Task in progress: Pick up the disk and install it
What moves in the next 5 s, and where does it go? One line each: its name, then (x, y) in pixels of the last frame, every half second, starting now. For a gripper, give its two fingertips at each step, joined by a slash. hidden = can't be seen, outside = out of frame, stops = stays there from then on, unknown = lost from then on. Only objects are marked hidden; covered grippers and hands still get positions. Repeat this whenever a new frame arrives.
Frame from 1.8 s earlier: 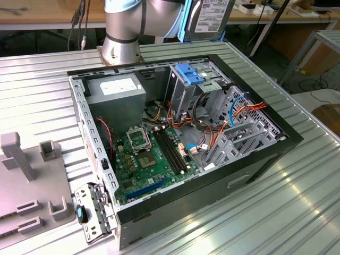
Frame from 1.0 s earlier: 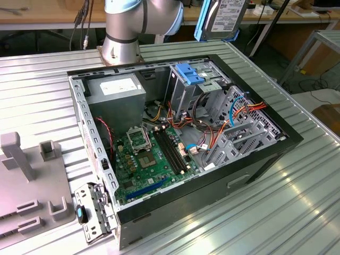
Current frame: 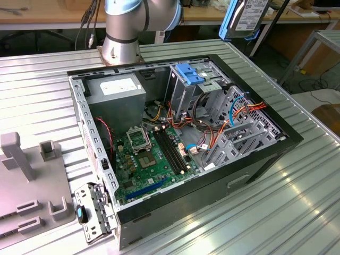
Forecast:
hard disk in blue caddy: (254, 1) (263, 1) (278, 0) (288, 0) (298, 0) (306, 0) (313, 0) (320, 0) (325, 0) (330, 0) (335, 0)

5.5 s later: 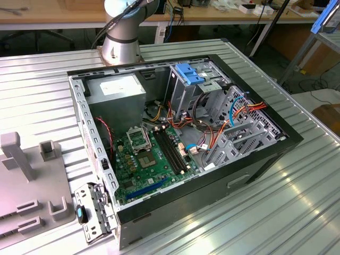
hard disk in blue caddy: (339, 0) (336, 0) (332, 0) (329, 0) (324, 1) (317, 2) (308, 2) (298, 2) (289, 3) (280, 3) (270, 3)

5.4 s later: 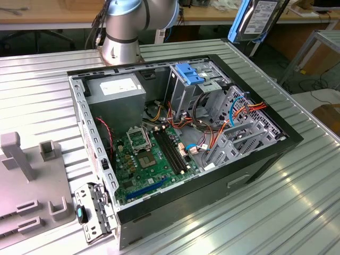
hard disk in blue caddy: (263, 4) (254, 4) (243, 5) (230, 6) (220, 7) (208, 10) (198, 13) (191, 14) (191, 14) (195, 19) (201, 25)
gripper: outside outside outside outside outside outside outside outside/(182, 1) outside/(182, 1) outside/(186, 4) (185, 4)/(193, 12)

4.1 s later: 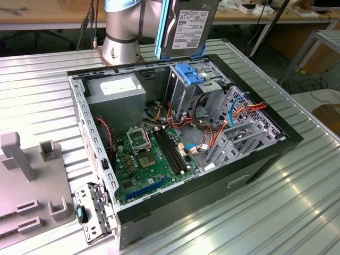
hard disk in blue caddy: (191, 14) (196, 20) (203, 26) (213, 35) (222, 44) (232, 53) (234, 55) (236, 58) (241, 64) (251, 67) (258, 70)
gripper: outside/(182, 1) outside/(188, 6) (186, 7)/(194, 14) (200, 20)/(209, 28) (212, 25)/(222, 34) (218, 34)/(229, 43) (220, 36)/(230, 46) (221, 37)/(231, 46) (227, 47)/(238, 56) (237, 49)/(247, 58) (246, 52)/(257, 62)

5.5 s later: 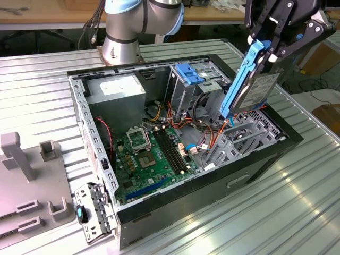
hard disk in blue caddy: (262, 78) (265, 85) (267, 91) (266, 98) (265, 102) (264, 104) (264, 104) (264, 104) (263, 105) stops
gripper: (251, 60)/(262, 70) (255, 68)/(267, 78) (257, 75)/(267, 85) (258, 80)/(267, 91) (257, 87)/(267, 97) (256, 89)/(266, 99) (257, 89)/(266, 99) (256, 89)/(266, 100) (255, 91)/(264, 101) (253, 92)/(263, 102) (253, 93)/(262, 103)

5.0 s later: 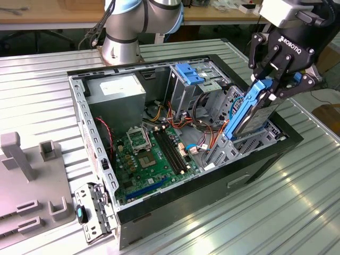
hard disk in blue caddy: (262, 107) (261, 107) (261, 108) (261, 109) (261, 109) (261, 110) (259, 111) (259, 112) (256, 116) (242, 134) (233, 146)
gripper: (253, 93)/(262, 103) (252, 93)/(261, 104) (251, 95)/(261, 105) (252, 93)/(261, 104) (252, 94)/(261, 104) (251, 96)/(260, 106) (250, 98)/(259, 108) (250, 98)/(259, 108) (250, 98)/(259, 109) (250, 97)/(261, 110) (262, 101)/(265, 104)

